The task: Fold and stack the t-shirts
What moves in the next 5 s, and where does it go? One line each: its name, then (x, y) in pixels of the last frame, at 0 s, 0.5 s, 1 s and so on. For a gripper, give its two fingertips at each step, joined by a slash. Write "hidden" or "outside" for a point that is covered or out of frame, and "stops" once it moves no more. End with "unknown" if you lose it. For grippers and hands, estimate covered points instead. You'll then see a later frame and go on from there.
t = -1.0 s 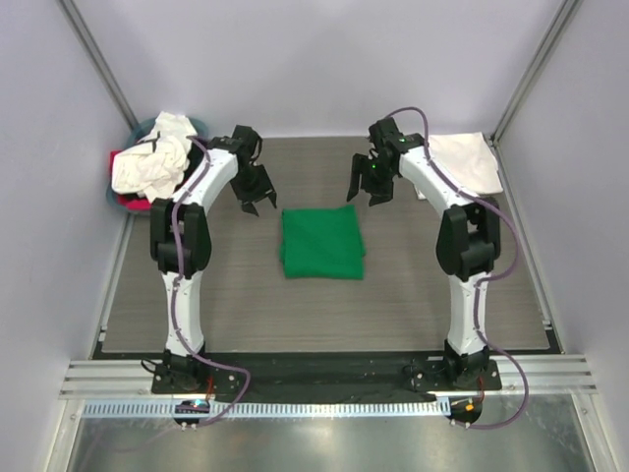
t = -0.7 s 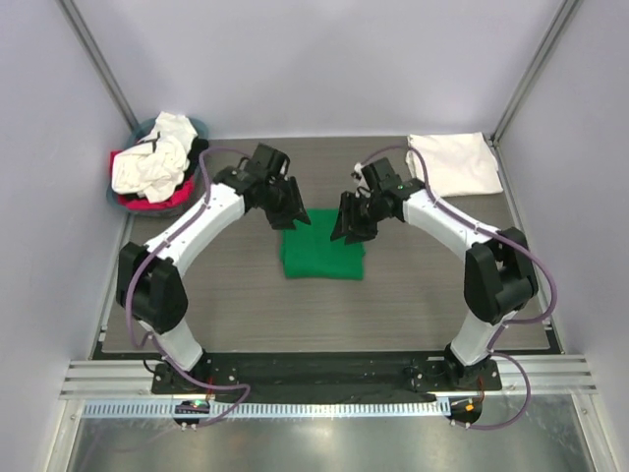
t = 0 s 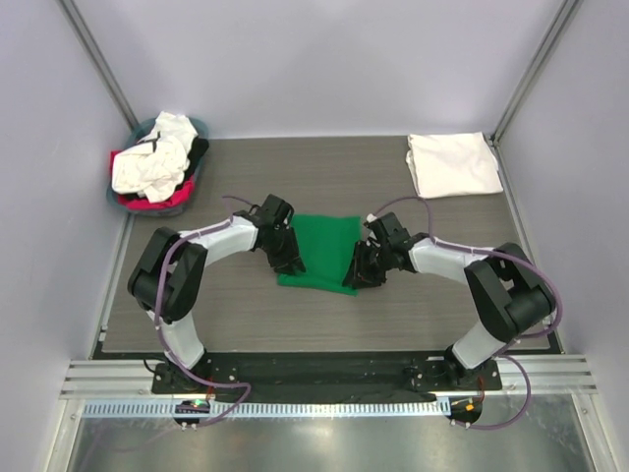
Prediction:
folded green t-shirt: (320, 253) (293, 263) (293, 264) (293, 264) (324, 253) (371, 238) (417, 190) (423, 173) (432, 162) (437, 148) (437, 145)
robot's left gripper: (293, 273)/(302, 269) (260, 253)/(277, 250) (244, 258)/(261, 255) (228, 279)/(246, 277) (222, 276)/(238, 274) (214, 267)/(229, 265) (211, 266)/(226, 264) stops
robot's right gripper: (345, 283)/(354, 286) (347, 266)/(362, 270) (328, 237)/(352, 243) (320, 239)/(330, 242) (336, 246)/(336, 246) (407, 213)/(407, 213) (434, 158)/(435, 158) (442, 136)/(443, 136) (453, 132)/(454, 132) (455, 122)/(456, 122) (455, 114)/(456, 114)

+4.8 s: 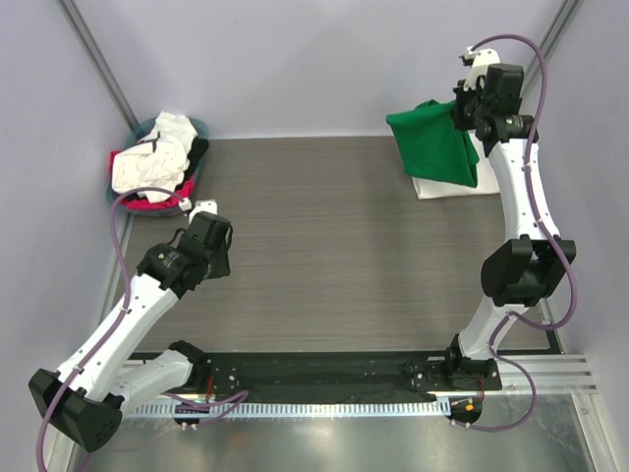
folded green t-shirt: (435, 142) (439, 153) (441, 162) (443, 161) (445, 164) stops
robot's left gripper: (210, 266)/(223, 264) (211, 266)/(223, 264) (211, 266)/(224, 265) (212, 267)/(224, 266) (212, 268)/(225, 266) (211, 267)/(224, 265) (210, 266)/(223, 264) (209, 265)/(223, 264) (209, 265)/(222, 264) (205, 265)/(224, 262) (193, 266)/(231, 260)
robot's right gripper: (456, 113)/(457, 113) (457, 123)/(458, 123) (459, 131)/(460, 131) (462, 123)/(463, 123) (466, 129)/(481, 128) (459, 120)/(488, 132) (409, 163)/(414, 172) (402, 174)/(405, 181) (401, 168)/(402, 178) (416, 108)/(417, 122) (391, 129)/(427, 141)

